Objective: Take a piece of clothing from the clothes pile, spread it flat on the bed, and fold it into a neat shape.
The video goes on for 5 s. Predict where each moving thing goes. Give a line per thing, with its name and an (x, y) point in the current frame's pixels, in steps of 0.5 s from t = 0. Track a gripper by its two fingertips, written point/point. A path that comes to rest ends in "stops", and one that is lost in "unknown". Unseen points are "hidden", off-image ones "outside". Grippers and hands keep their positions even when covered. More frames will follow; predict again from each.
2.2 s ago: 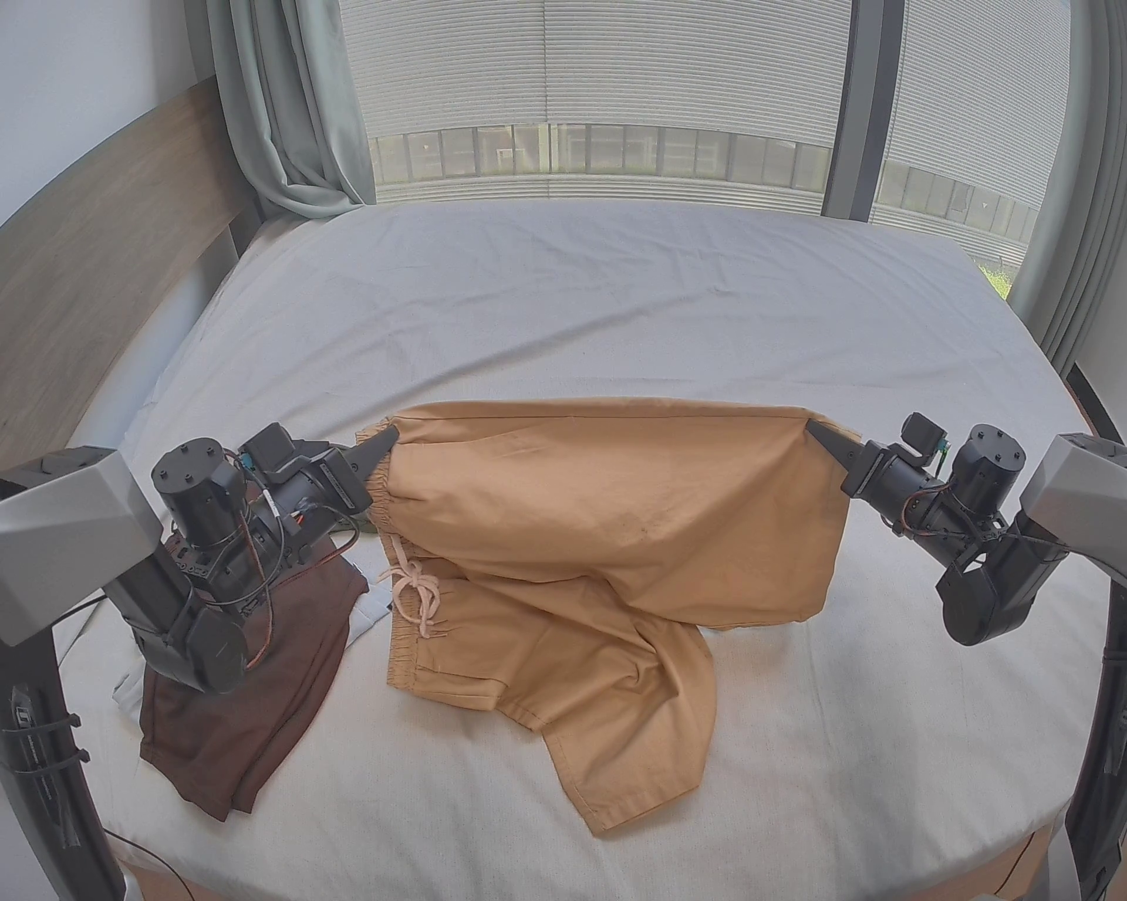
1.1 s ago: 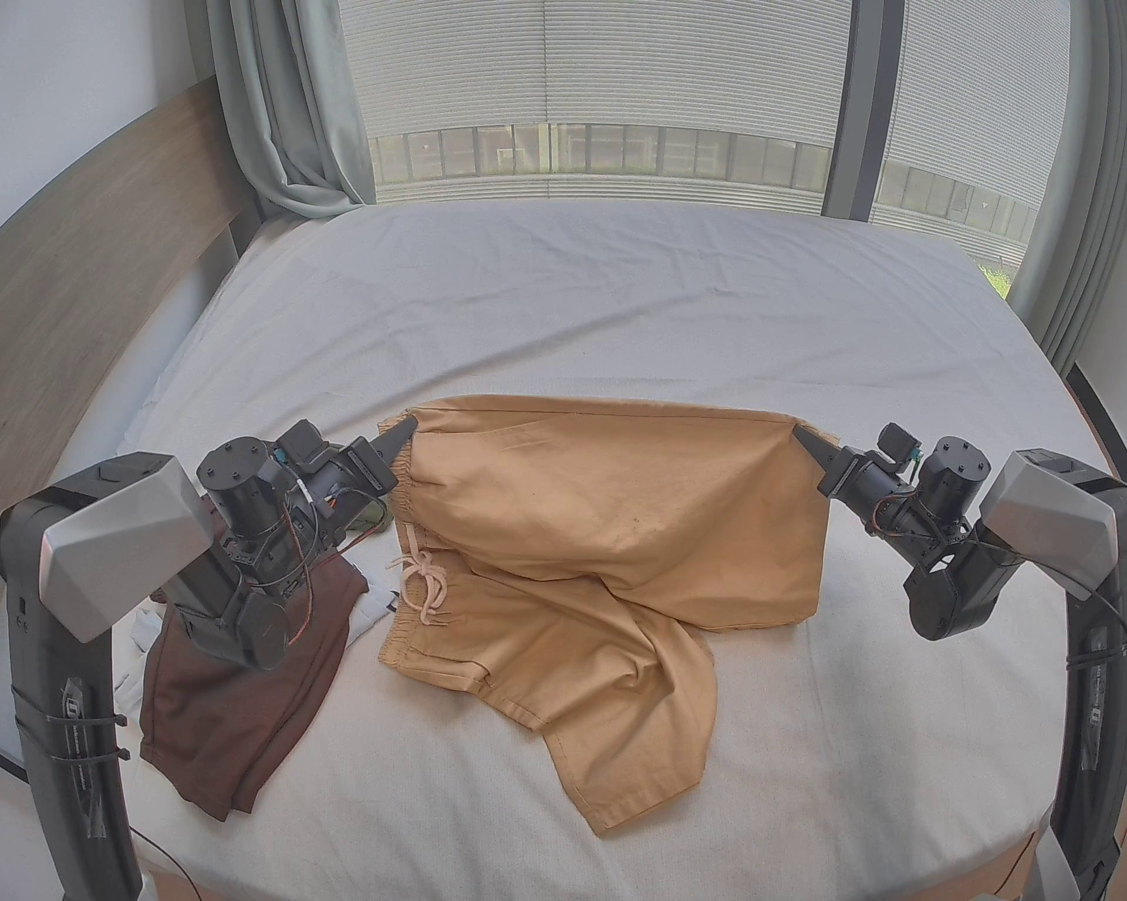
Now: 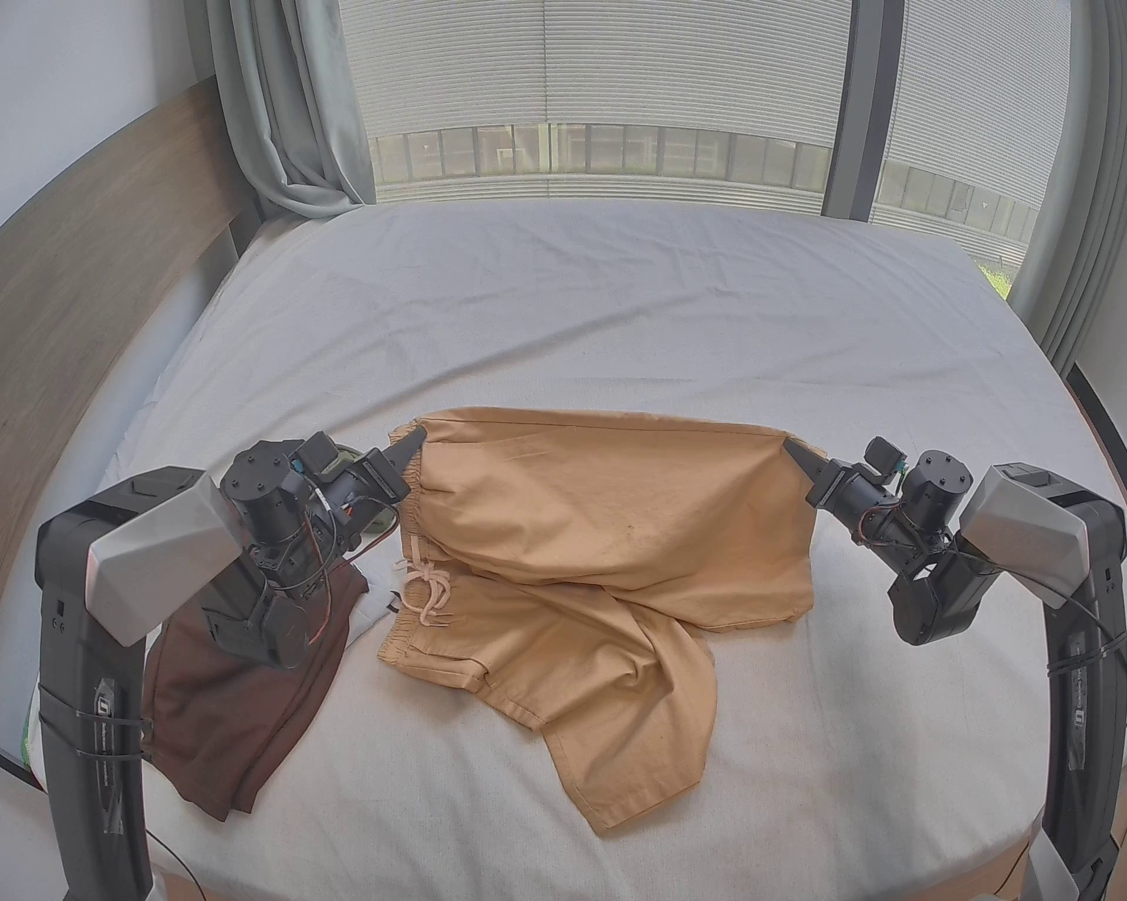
robot's left gripper: (418, 432)/(421, 431) (419, 438)/(421, 437) (409, 437)/(438, 423) (399, 440)/(440, 416) (382, 502)/(424, 481) (336, 536)/(378, 528) (343, 550)/(389, 551) (346, 555)/(392, 556) stops
robot's right gripper: (789, 439)/(791, 440) (786, 444)/(787, 444) (782, 434)/(798, 439) (770, 450)/(809, 460) (753, 548)/(798, 548) (744, 644)/(790, 631) (717, 667)/(761, 666) (701, 681)/(745, 683) (687, 685)/(730, 690) (703, 678)/(706, 679) (716, 634)/(718, 634)

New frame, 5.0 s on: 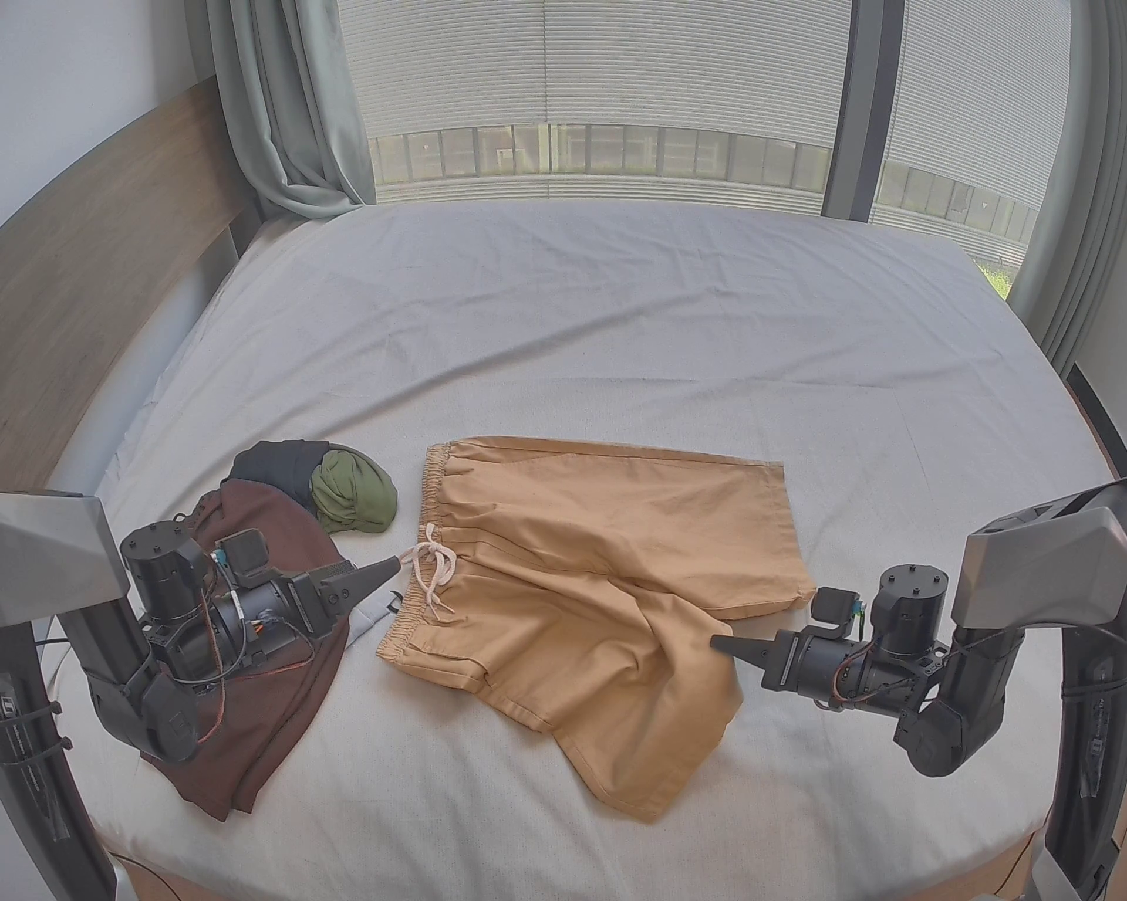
robot's left gripper: (349, 563)/(395, 563) (351, 569)/(397, 569) (353, 572)/(399, 573) (353, 573)/(399, 573) (354, 576)/(400, 577) (358, 581)/(404, 582) stops
robot's right gripper: (716, 634)/(718, 634) (720, 645)/(725, 644) (713, 694)/(762, 683) (679, 724)/(726, 725) (676, 701)/(721, 700) (688, 664)/(729, 661) (720, 644)/(760, 651) (741, 631)/(779, 642) (750, 619)/(786, 631) (776, 617)/(778, 618) (804, 570)/(806, 571)

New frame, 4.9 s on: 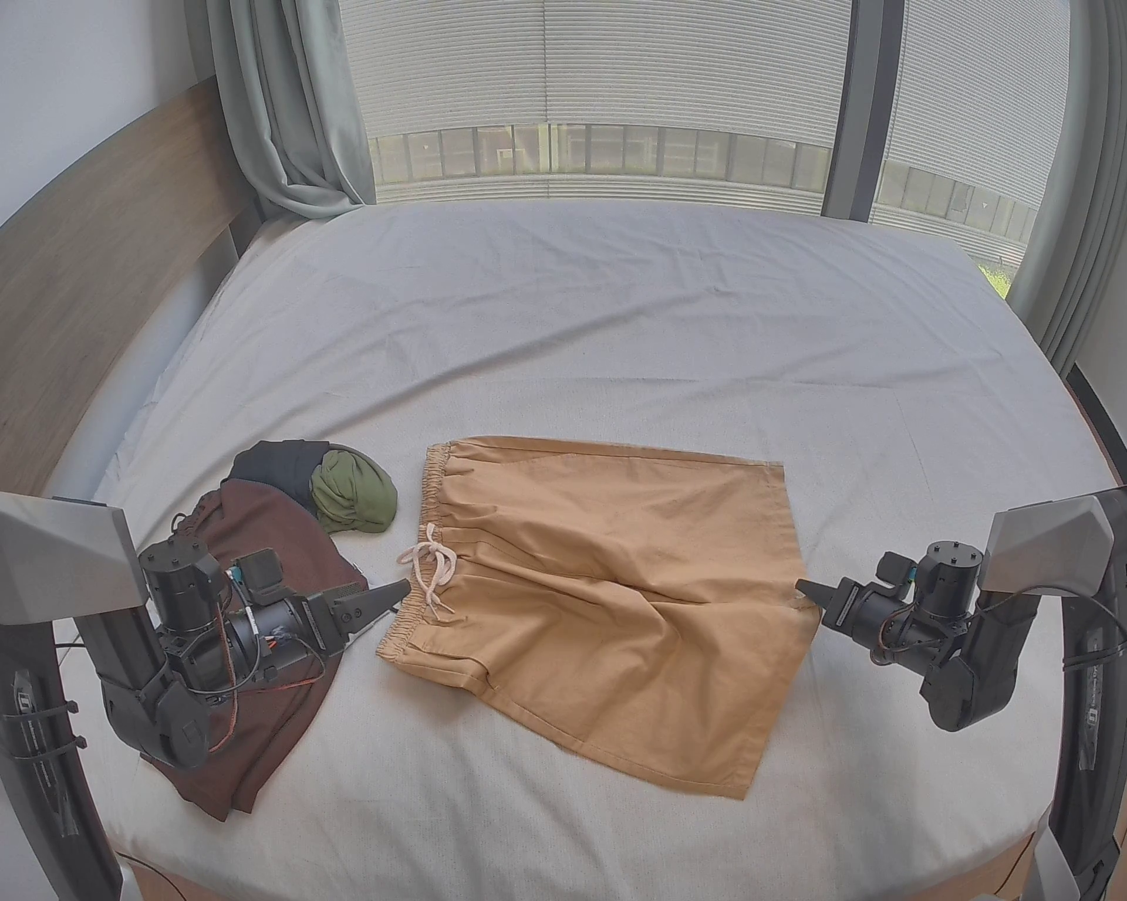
robot's left gripper: (359, 584)/(405, 585) (359, 587)/(406, 590) (345, 612)/(394, 621) (356, 643)/(401, 640) (373, 649)/(420, 641) (390, 649)/(412, 646) (399, 649)/(402, 648) stops
robot's right gripper: (801, 579)/(803, 580) (794, 578)/(799, 580) (795, 523)/(839, 540) (798, 505)/(842, 522) (794, 506)/(838, 522) (795, 506)/(840, 523) (777, 589)/(825, 589) (745, 727)/(797, 714) (735, 759)/(787, 743) (719, 773)/(768, 756) (708, 784)/(754, 765)

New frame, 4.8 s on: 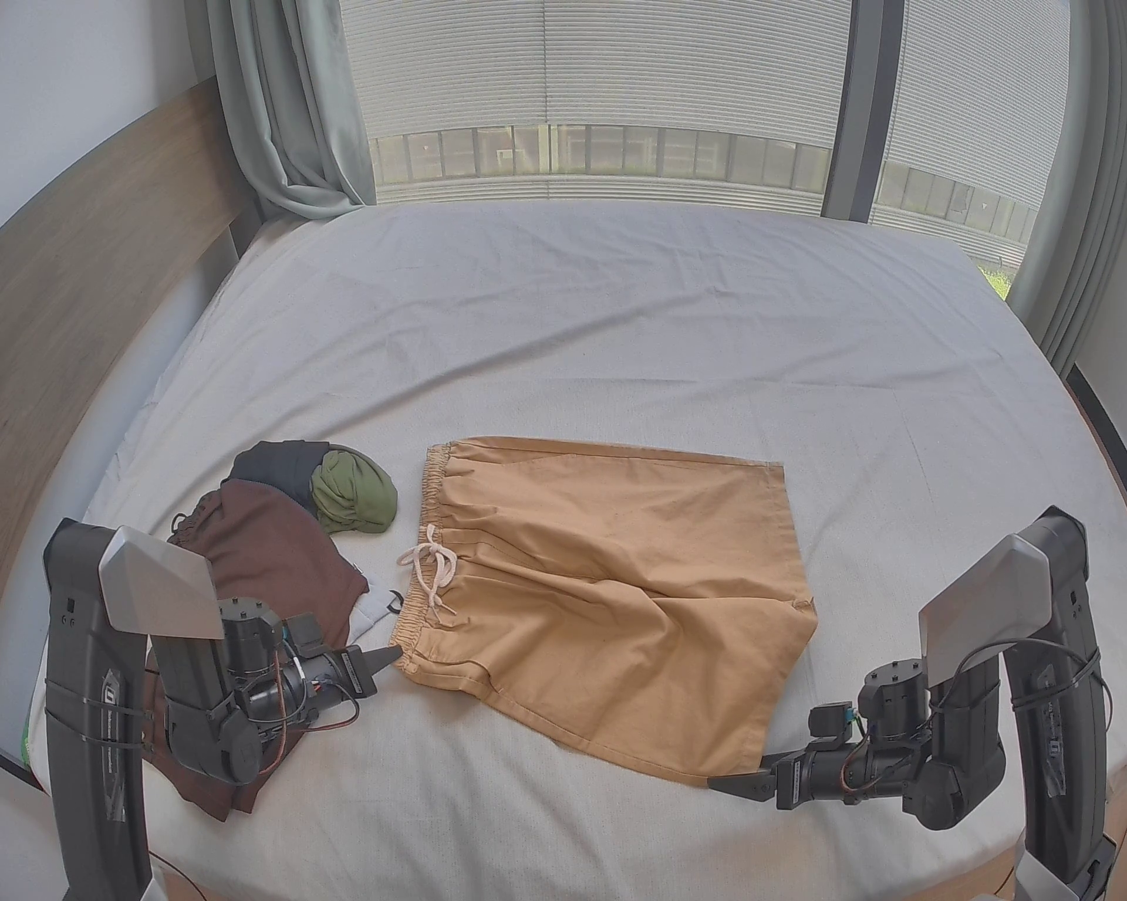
tan shorts: (615, 595) (615, 595) (615, 597) (613, 604) (608, 620) (602, 636) (599, 646) (597, 643) (592, 626) (588, 612) (595, 593)
robot's left gripper: (396, 649)/(399, 648) (396, 649)/(399, 648) (396, 649)/(399, 648) (387, 670)/(390, 670) (358, 692)/(360, 693) (351, 727)/(353, 729) (353, 741)/(355, 742) (351, 715)/(353, 716) (345, 656)/(347, 656) (346, 635)/(348, 634) (350, 598)/(352, 596)
robot's right gripper: (710, 782)/(757, 763) (720, 780)/(744, 770) (733, 774)/(736, 773) (751, 769)/(754, 768) (778, 781)/(780, 780) (793, 790)/(795, 789) (789, 791)/(791, 790) (793, 765)/(795, 764) (800, 699)/(801, 698) (804, 674)/(806, 673) (809, 648)/(810, 647)

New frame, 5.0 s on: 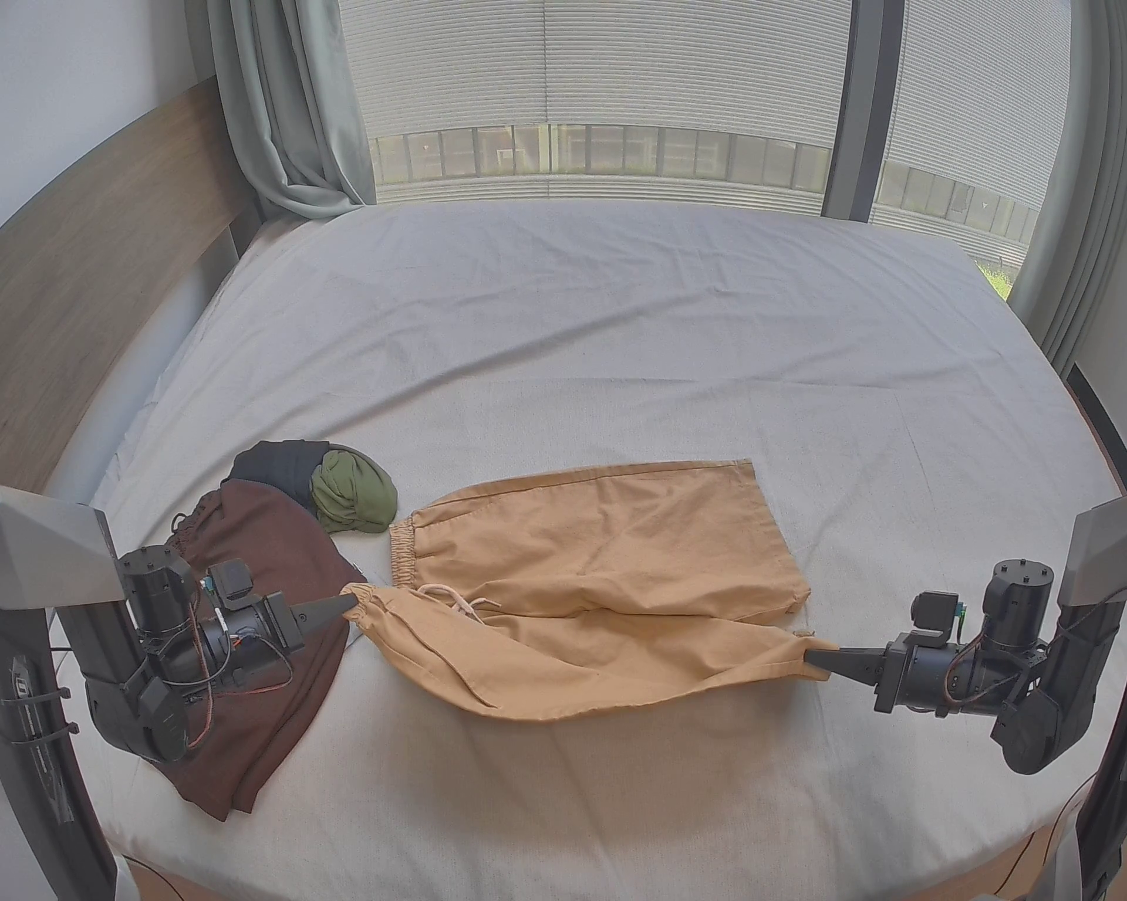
tan shorts: (595, 593) (604, 577) (605, 569) (606, 564) (608, 556) (611, 548) (614, 544) (614, 541) (612, 541) (608, 544) (601, 549)
robot's left gripper: (350, 598)/(352, 596) (347, 573)/(349, 571) (350, 563)/(353, 561) (352, 559)/(355, 557) (351, 527)/(353, 524) (355, 515)/(357, 512) (370, 505)/(372, 502) (383, 502)/(385, 499) (382, 504)/(384, 501) (378, 509)/(382, 505) (358, 508)/(392, 465)
robot's right gripper: (809, 648)/(810, 647) (807, 598)/(808, 597) (804, 540)/(806, 541) (804, 525)/(805, 525) (796, 475)/(798, 476) (800, 449)/(801, 450) (787, 447)/(789, 448) (778, 451)/(780, 452) (772, 450)/(774, 451) (765, 457)/(770, 459) (756, 462)/(784, 472)

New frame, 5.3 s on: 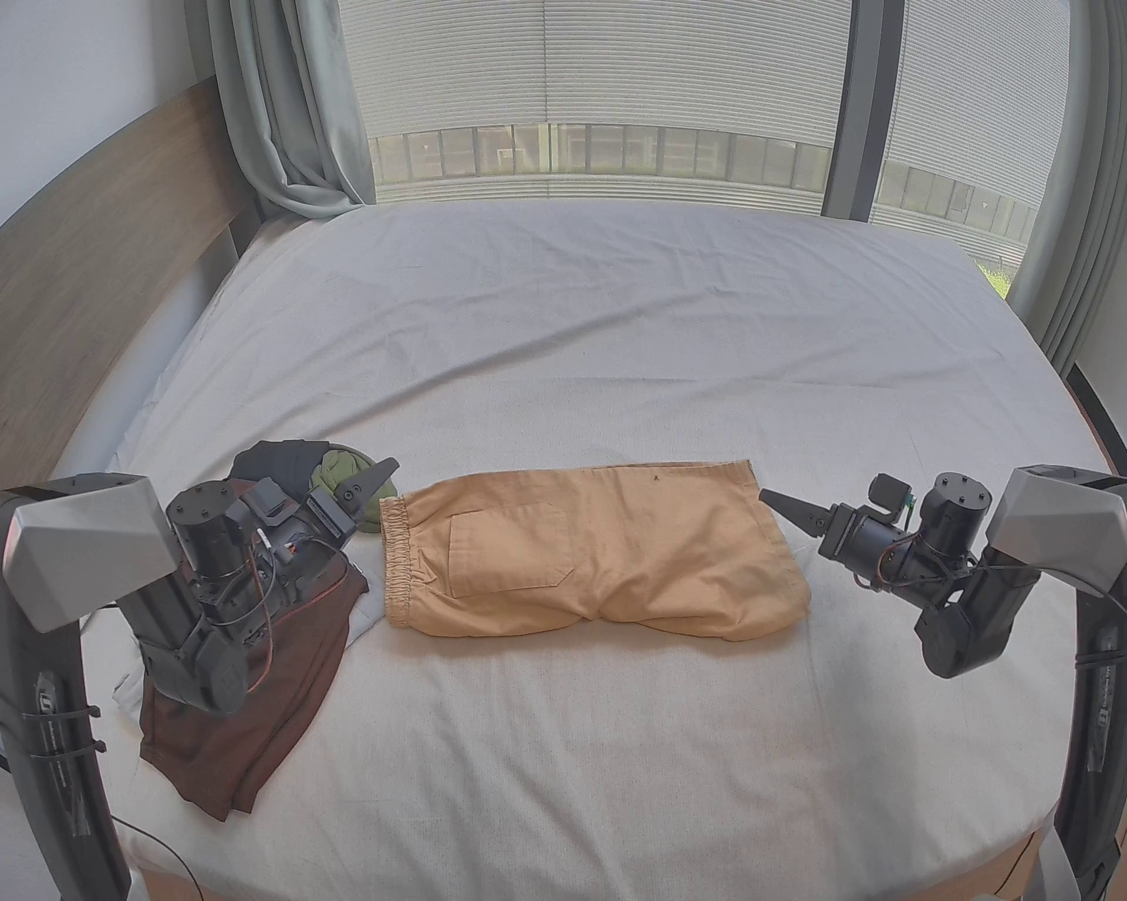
tan shorts: (597, 553) (597, 553) (597, 553) (597, 553) (597, 553) (597, 553) (597, 553) (598, 554) (608, 567) (636, 599) (673, 639)
robot's left gripper: (359, 507)/(392, 464) (324, 506)/(380, 511) (312, 519)/(370, 531) (313, 526)/(372, 539) (315, 530)/(373, 543) (316, 532)/(374, 545) (317, 532)/(375, 544) (318, 535)/(377, 547) (321, 541)/(378, 553) (322, 545)/(380, 557) (343, 564)/(397, 581)
robot's right gripper: (766, 498)/(796, 510) (774, 566)/(808, 567) (761, 601)/(797, 603) (748, 620)/(785, 622) (728, 628)/(767, 630) (692, 611)/(730, 620) (671, 593)/(710, 604) (688, 604)/(691, 605) (703, 624)/(706, 625) (733, 660)/(736, 660) (781, 703)/(784, 703)

